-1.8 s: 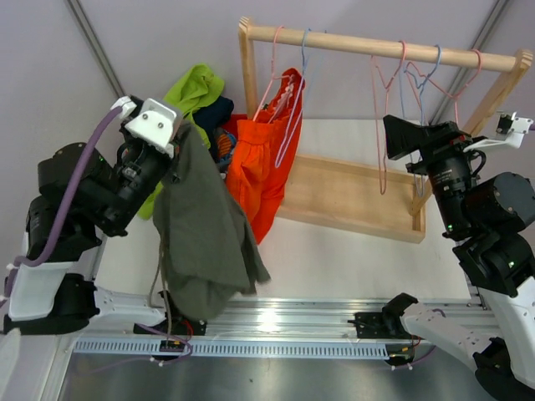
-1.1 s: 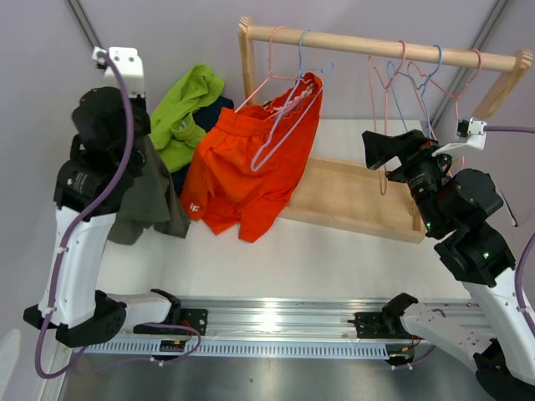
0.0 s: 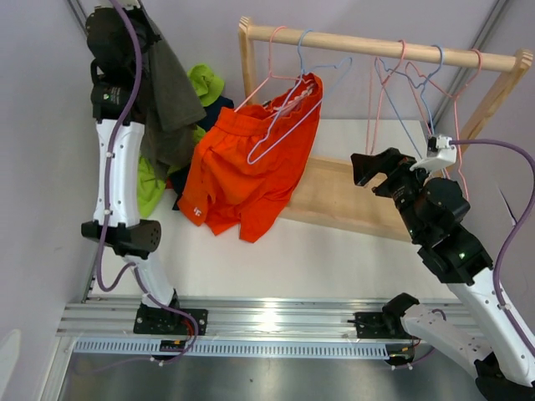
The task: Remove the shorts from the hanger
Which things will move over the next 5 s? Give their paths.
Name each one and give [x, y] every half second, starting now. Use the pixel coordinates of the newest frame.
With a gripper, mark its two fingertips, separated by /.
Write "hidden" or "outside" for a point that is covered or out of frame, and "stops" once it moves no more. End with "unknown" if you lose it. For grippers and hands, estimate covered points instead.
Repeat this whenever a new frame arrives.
olive green shorts: [163, 96] [191, 135] stops
orange shorts: [251, 163] [251, 163] [251, 164] [258, 185] [268, 190] [268, 190] [267, 182] [266, 174] [268, 169] [278, 155] [279, 155]
pink wire hanger: [266, 90] [266, 90] [266, 91] [275, 97] [279, 99] [279, 99] [271, 95] [264, 86] [271, 79] [288, 74] [290, 76]
robot's left gripper: [138, 7]/[138, 7] [167, 111]/[195, 105] [179, 123]/[208, 122] [243, 166]/[265, 174] [240, 169]/[263, 177] [239, 174]/[261, 182] [236, 180]/[259, 189] [242, 176]/[265, 193] [278, 190]/[302, 210] [265, 177]/[292, 191] [299, 197]/[299, 197]
robot's right gripper: [355, 154]/[384, 161] [361, 155]/[387, 152] [275, 88]/[299, 78] [236, 99]/[263, 92] [257, 93]/[288, 90] [253, 97]/[284, 96] [260, 105]/[261, 105] [257, 95]/[257, 95] [264, 93]/[264, 93] [280, 94]/[281, 94] [281, 93]/[281, 93]

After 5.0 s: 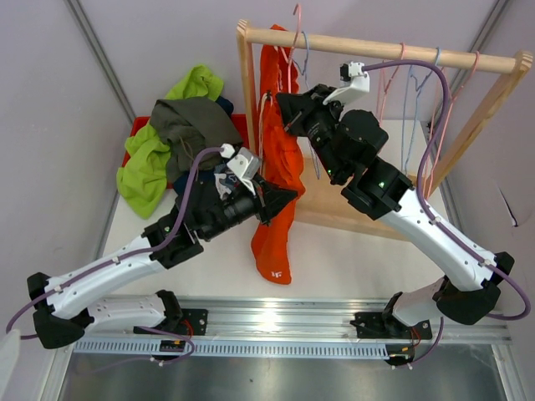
orange shorts: [278, 155] [288, 165] [287, 170] [283, 197] [265, 214] [241, 213] [195, 177] [162, 138] [174, 152] [180, 164] [179, 162]
pink wire hanger: [289, 75] [295, 88] [303, 106] [316, 147] [312, 116] [294, 98] [286, 96] [282, 99] [277, 101] [281, 100] [285, 100]
robot's left gripper: [297, 192]/[297, 192] [305, 249]/[305, 249] [303, 257]/[303, 257] [272, 169]/[272, 169] [253, 188]/[253, 188] [205, 197]/[205, 197] [137, 107]/[137, 107] [116, 26]/[116, 26] [168, 40]/[168, 40] [186, 130]/[210, 124] [140, 100]/[174, 97]
robot's right gripper: [280, 94]/[281, 94] [287, 91]/[288, 91] [292, 100]/[292, 100] [316, 148]/[317, 149] [310, 124]/[310, 124] [285, 95]/[286, 95] [277, 114]/[295, 121] [298, 193]/[321, 198] [299, 216]/[320, 218] [310, 218]/[329, 219] [323, 216]/[345, 217]

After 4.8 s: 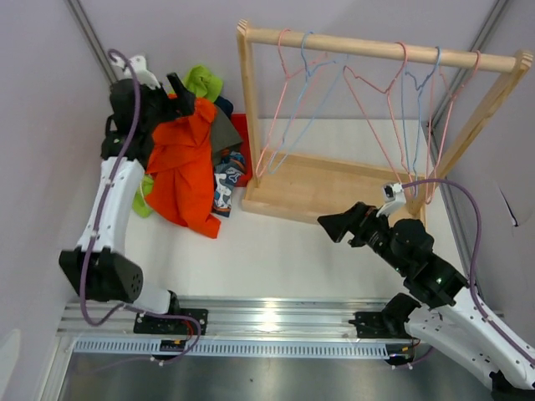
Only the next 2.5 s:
pink wire hanger: [286, 100] [284, 101] [282, 101] [279, 101] [275, 100] [279, 101]
robot's left gripper: [165, 103]/[194, 97] [158, 178]/[188, 178] [162, 203]/[191, 203] stops
robot's right gripper: [319, 218]/[339, 219] [339, 219]/[361, 220] [384, 217]/[407, 226] [380, 218]/[404, 227] stops

